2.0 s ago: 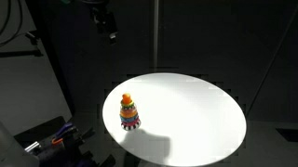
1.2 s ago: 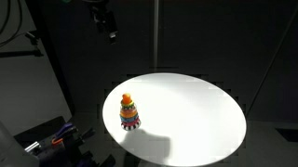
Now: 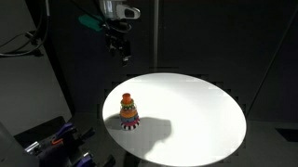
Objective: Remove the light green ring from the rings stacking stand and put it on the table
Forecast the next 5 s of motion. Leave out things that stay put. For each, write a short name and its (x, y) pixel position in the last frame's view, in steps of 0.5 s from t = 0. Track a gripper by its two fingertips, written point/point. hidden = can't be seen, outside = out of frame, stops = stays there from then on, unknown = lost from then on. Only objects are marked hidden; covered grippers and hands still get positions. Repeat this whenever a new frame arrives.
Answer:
gripper: (124, 66)/(114, 59) (131, 74)/(120, 68) (131, 77)/(121, 71) (130, 82)/(119, 76) (127, 88)/(117, 82) (126, 95)/(118, 87) (127, 100)/(119, 92) (128, 104)/(121, 95) (128, 106)/(120, 98) (128, 107)/(121, 98) (128, 107)/(123, 100)

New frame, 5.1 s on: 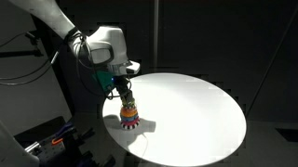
light green ring: (128, 102) (130, 96) (135, 89) (140, 93) (146, 102) (150, 114) (154, 126) (157, 132) (158, 135) (157, 141) (157, 142)
gripper: (129, 106)/(123, 100) (131, 101)/(125, 95) (134, 93)/(129, 87) (142, 96)/(137, 89) (145, 108)/(141, 99) (149, 121)/(144, 112) (153, 134)/(149, 123) (157, 139)/(153, 129) (157, 143)/(153, 132) (157, 144)/(153, 133) (158, 144)/(152, 129)

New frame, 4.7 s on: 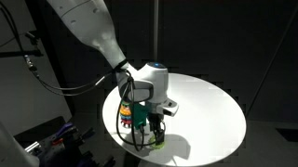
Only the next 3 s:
gripper: (157, 144)/(152, 131) (158, 142)/(152, 128) (151, 132)/(144, 119) (145, 119)/(137, 107) (140, 102)/(131, 92) (137, 87)/(128, 79) (136, 83)/(126, 75)

